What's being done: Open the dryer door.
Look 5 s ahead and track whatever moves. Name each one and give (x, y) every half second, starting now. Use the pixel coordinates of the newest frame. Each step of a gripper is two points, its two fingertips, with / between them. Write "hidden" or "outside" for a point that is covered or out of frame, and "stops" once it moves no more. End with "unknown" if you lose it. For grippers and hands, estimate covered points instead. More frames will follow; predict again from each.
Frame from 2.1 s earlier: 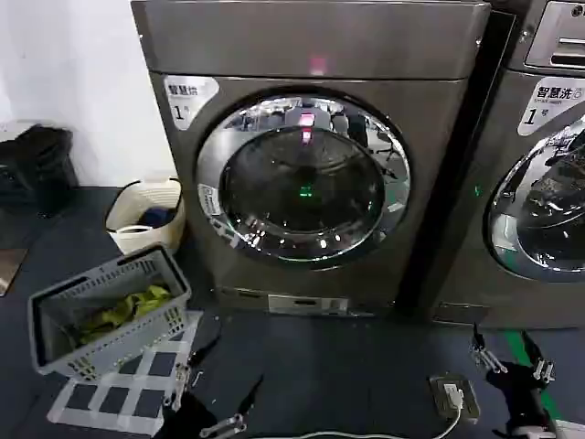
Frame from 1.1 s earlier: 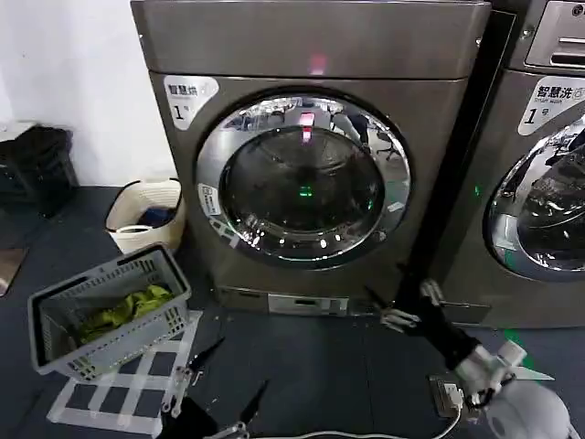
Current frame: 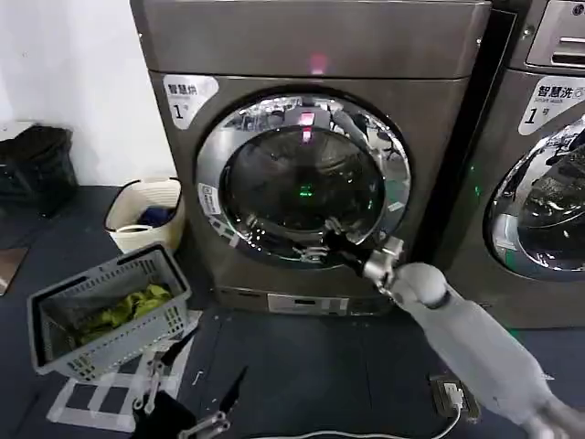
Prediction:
round chrome-rimmed glass dryer door: (303, 178) (303, 178) (303, 178) (303, 178) (303, 178) (303, 178) (303, 178) (301, 180) (294, 187) (292, 201) (298, 213)
robot's left gripper: (202, 340)/(247, 376) (201, 337)/(246, 372) (201, 335)/(246, 370) (200, 333)/(245, 367) (201, 334)/(245, 368) (201, 333)/(245, 368) (201, 333)/(245, 367) (200, 331)/(245, 365) (193, 327)/(238, 360) (156, 306)/(200, 332) (112, 276)/(155, 296)
robot's right gripper: (277, 235)/(296, 213) (257, 224)/(276, 202) (237, 218)/(256, 196) (215, 216)/(235, 194) (205, 211)/(225, 190) (203, 211)/(223, 190) (193, 210)/(214, 189) (182, 214)/(202, 192) (176, 243)/(188, 215) (197, 283)/(198, 248) (222, 309)/(217, 270)

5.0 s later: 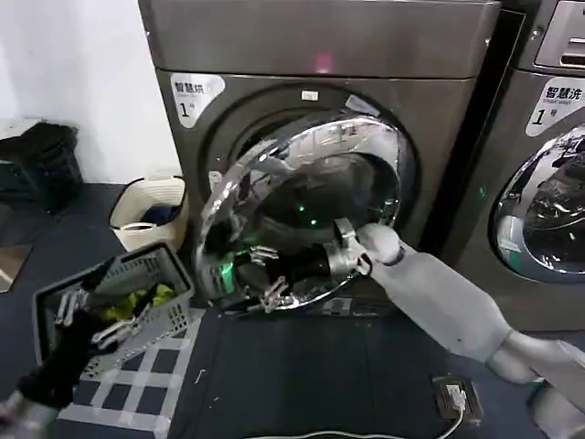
round chrome-rimmed glass dryer door: (298, 213) (301, 232) (314, 246) (332, 259) (371, 274) (423, 289) (481, 291) (502, 285) (513, 276) (519, 264) (519, 257)
robot's left gripper: (112, 276)/(155, 296) (149, 248)/(183, 271) (180, 221)/(208, 246) (236, 236)/(260, 272) (289, 248)/(310, 289) (348, 263)/(367, 310) (408, 275)/(427, 325) (461, 281)/(480, 333) (463, 256)/(488, 300) (469, 239)/(498, 278) (453, 267)/(481, 309)
robot's right gripper: (222, 309)/(217, 270) (234, 354)/(217, 308) (276, 385)/(249, 334) (337, 343)/(322, 296) (433, 344)/(430, 297) (576, 342)/outside outside outside stops

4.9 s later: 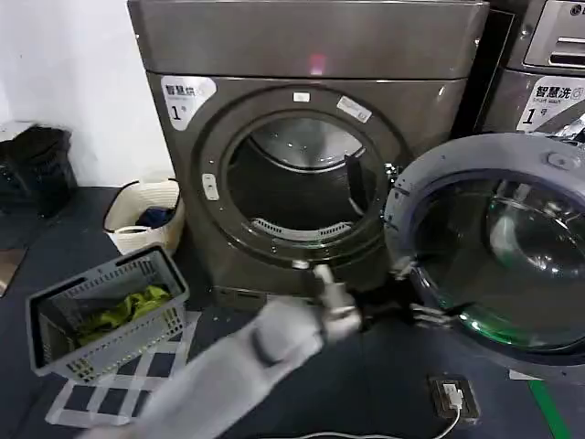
robot's left gripper: (472, 271)/(498, 314) (321, 275)/(350, 310) (175, 266)/(205, 282) (98, 288)/(130, 289) (60, 288)/(95, 285) (73, 280)/(105, 270) (90, 247)/(123, 237) (81, 284)/(116, 271) (88, 297)/(120, 280) (90, 295)/(121, 277) (86, 293)/(117, 274)

